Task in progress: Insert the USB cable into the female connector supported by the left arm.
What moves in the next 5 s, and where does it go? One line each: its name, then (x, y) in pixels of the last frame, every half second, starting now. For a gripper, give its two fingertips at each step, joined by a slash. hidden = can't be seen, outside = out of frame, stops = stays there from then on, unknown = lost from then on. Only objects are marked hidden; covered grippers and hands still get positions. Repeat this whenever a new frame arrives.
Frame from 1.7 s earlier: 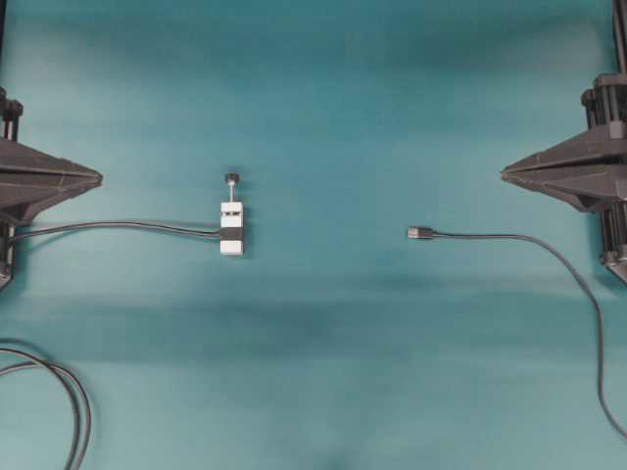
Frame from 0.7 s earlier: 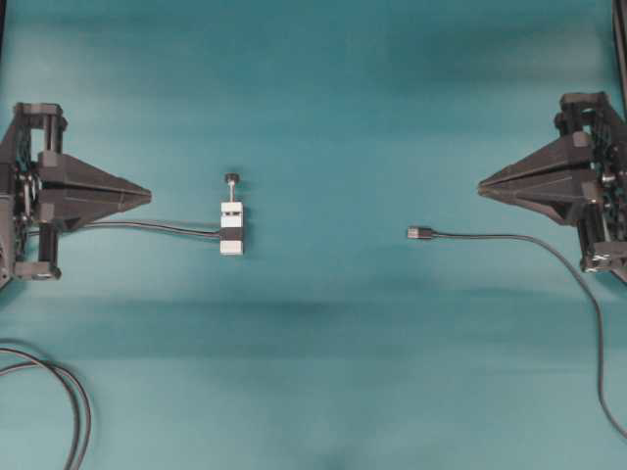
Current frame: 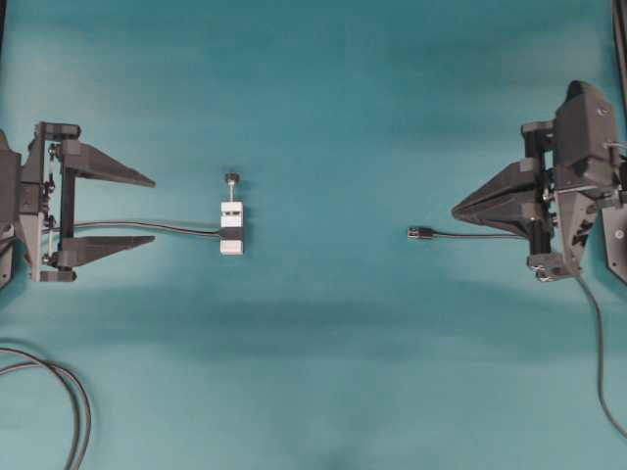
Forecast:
black USB cable plug: (421, 233) (421, 233) (421, 233) (421, 233) (421, 233) (421, 233) (421, 233) (421, 232) (417, 232) (402, 231) (380, 217)
right gripper: (452, 210)/(454, 215) (444, 216)/(444, 231) (436, 222)/(434, 246) (422, 220)/(421, 245) (423, 222)/(422, 245) (421, 215)/(419, 237) (420, 219)/(418, 241) (419, 222)/(419, 240) (414, 227)/(414, 239) (400, 225)/(401, 237) (377, 211)/(378, 224)

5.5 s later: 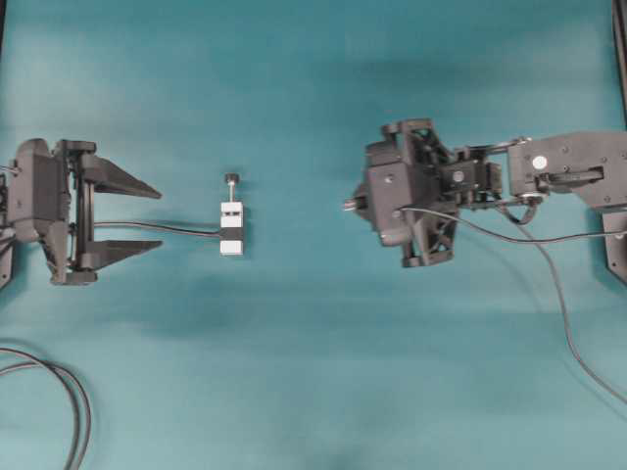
black USB cable plug: (357, 204) (296, 203) hidden hidden hidden hidden hidden hidden hidden hidden hidden
left gripper: (162, 196)/(163, 243) (169, 201)/(170, 246) (170, 202)/(171, 247) (190, 204)/(191, 248) (207, 206)/(208, 249) (208, 203)/(209, 246) (207, 199)/(209, 242) stops
right gripper: (354, 198)/(356, 210) (296, 197)/(298, 209) (258, 207)/(260, 219) (252, 218)/(254, 230) (254, 226)/(255, 236) stops

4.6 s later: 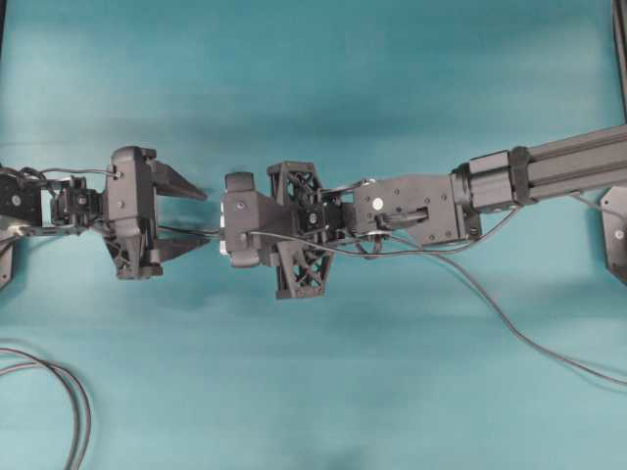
left gripper: (208, 197)/(210, 241) (208, 197)/(210, 241) (208, 198)/(211, 242) (208, 199)/(211, 242) (211, 200)/(212, 242) (214, 203)/(214, 244) (216, 206)/(214, 247) (218, 208)/(216, 248) (218, 210)/(215, 254) (218, 215)/(214, 265) (197, 218)/(194, 268)
right gripper: (250, 228)/(251, 240) (250, 224)/(251, 236) (250, 222)/(251, 234) (246, 225)/(247, 236) (241, 226)/(242, 238) (239, 226)/(240, 238) (238, 227)/(239, 239) (238, 227)/(239, 238) (238, 236)/(239, 247) (238, 242)/(239, 254) (277, 239)/(278, 251)

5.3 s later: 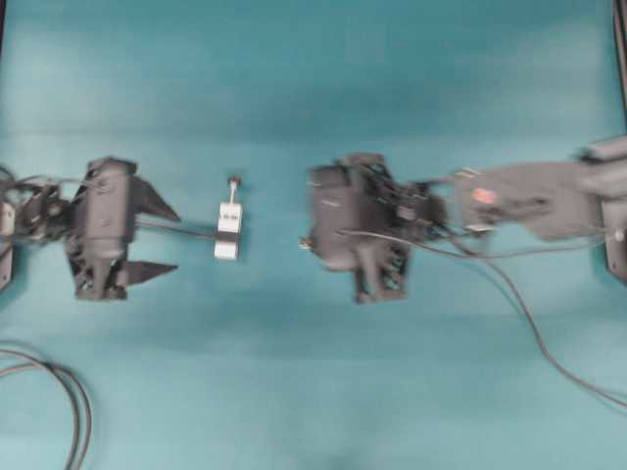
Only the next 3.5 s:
black USB cable plug: (312, 243) (369, 206) (402, 212) (424, 224) (444, 232) (458, 235) (476, 238) (477, 238)
left gripper: (180, 219)/(178, 266) (132, 188)/(131, 239) (106, 188)/(106, 238) (98, 191)/(98, 239) (95, 190)/(95, 239) stops
right gripper: (311, 237)/(311, 249) (367, 200)/(367, 213) (399, 206)/(399, 219) (421, 217)/(421, 230) (440, 226)/(441, 238) (453, 229)/(455, 241) (471, 231)/(473, 244) (472, 231)/(474, 244)

